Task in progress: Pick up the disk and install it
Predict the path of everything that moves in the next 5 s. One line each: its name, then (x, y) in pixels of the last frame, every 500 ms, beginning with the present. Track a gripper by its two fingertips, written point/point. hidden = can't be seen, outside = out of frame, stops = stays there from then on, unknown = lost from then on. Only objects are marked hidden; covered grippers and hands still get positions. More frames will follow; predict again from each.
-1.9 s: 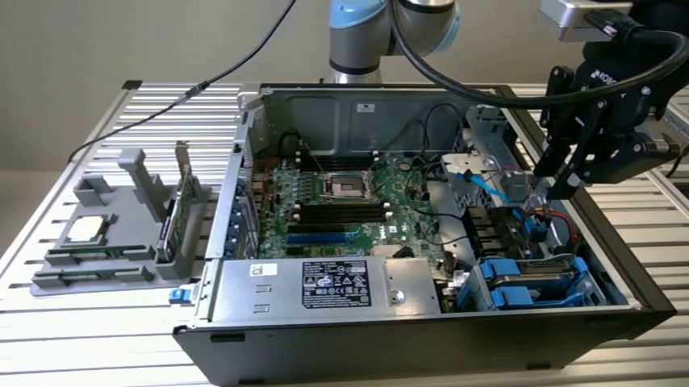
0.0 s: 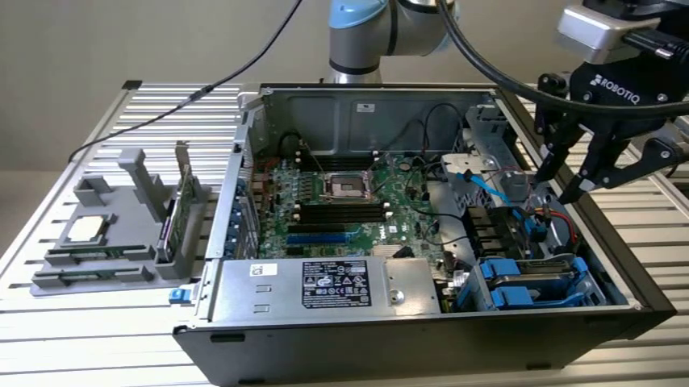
gripper: (544, 179)/(568, 199) (544, 181)/(569, 200) (543, 183)/(570, 201) (542, 185)/(571, 203) (542, 188)/(572, 204) (542, 190)/(573, 205) (543, 193)/(576, 206) (543, 195)/(576, 208) (542, 197)/(575, 210) stops

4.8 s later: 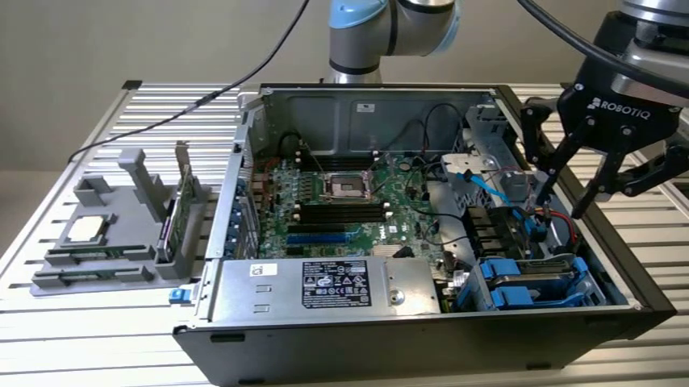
gripper: (543, 200)/(576, 212) (538, 204)/(571, 215) (535, 208)/(567, 219) (535, 210)/(567, 220) (534, 212)/(566, 222) (533, 212)/(565, 222) (532, 211)/(564, 221) (532, 213)/(564, 223) (532, 215)/(563, 224) (538, 218)/(556, 223) (543, 219)/(551, 221)

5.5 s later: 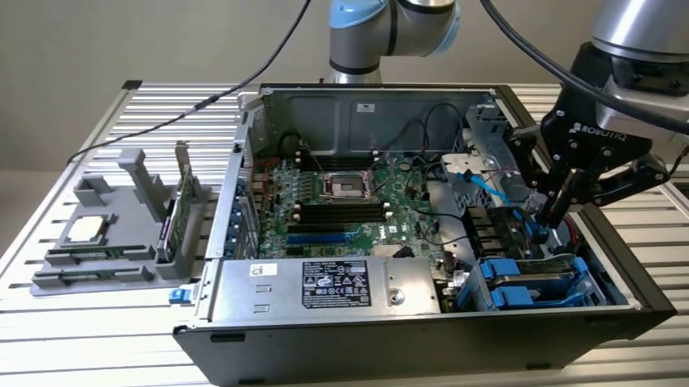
gripper: (543, 219)/(551, 222) (543, 220)/(550, 222) (540, 217)/(548, 219) (537, 211)/(545, 213) (537, 210)/(544, 211) (534, 209)/(542, 210) (532, 208)/(539, 210) stops

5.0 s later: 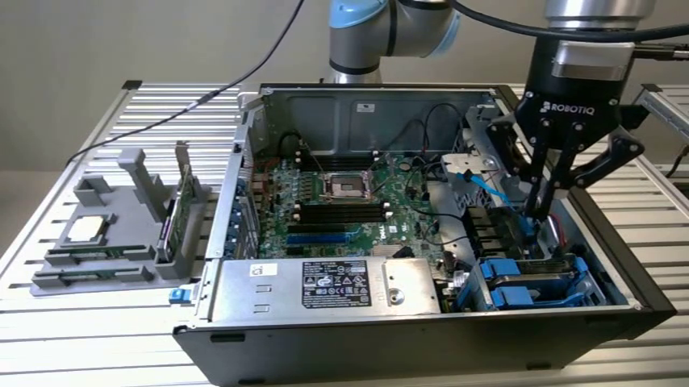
gripper: (532, 214)/(540, 215) (531, 216)/(539, 217) (531, 217)/(539, 218) (532, 217)/(539, 219) (533, 218)/(540, 220) (533, 220)/(542, 222) (514, 214)/(556, 225) (511, 213)/(552, 226) (507, 212)/(547, 226) (503, 211)/(542, 226) (500, 210)/(537, 226)

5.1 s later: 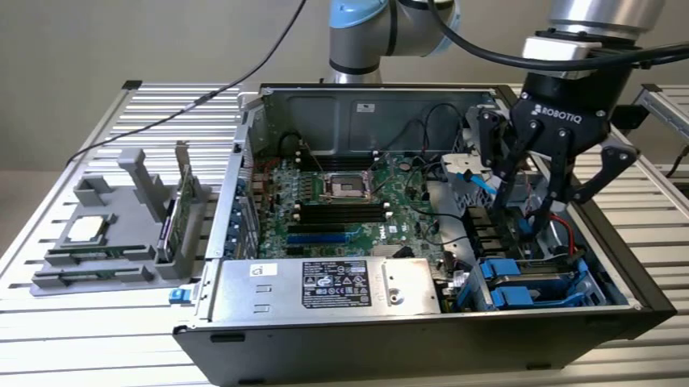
gripper: (499, 209)/(536, 226) (496, 208)/(532, 226) (494, 207)/(528, 225) (494, 204)/(528, 223) (499, 203)/(534, 222) (503, 200)/(538, 220) (503, 199)/(537, 219) (507, 197)/(542, 218) (516, 190)/(554, 212) (523, 193)/(562, 215) (531, 198)/(570, 222)

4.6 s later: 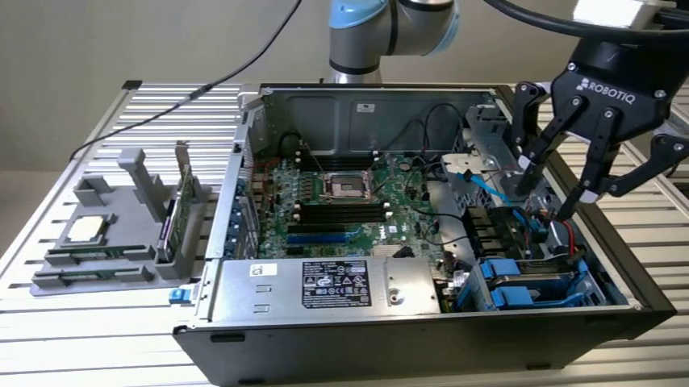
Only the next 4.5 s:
gripper: (525, 194)/(564, 217) (533, 199)/(572, 223) (542, 207)/(583, 232) (554, 217)/(596, 245) (564, 228)/(608, 257) (562, 231)/(605, 260) (559, 231)/(600, 261) (558, 236)/(598, 266) (557, 239)/(596, 270) (554, 241)/(591, 271)

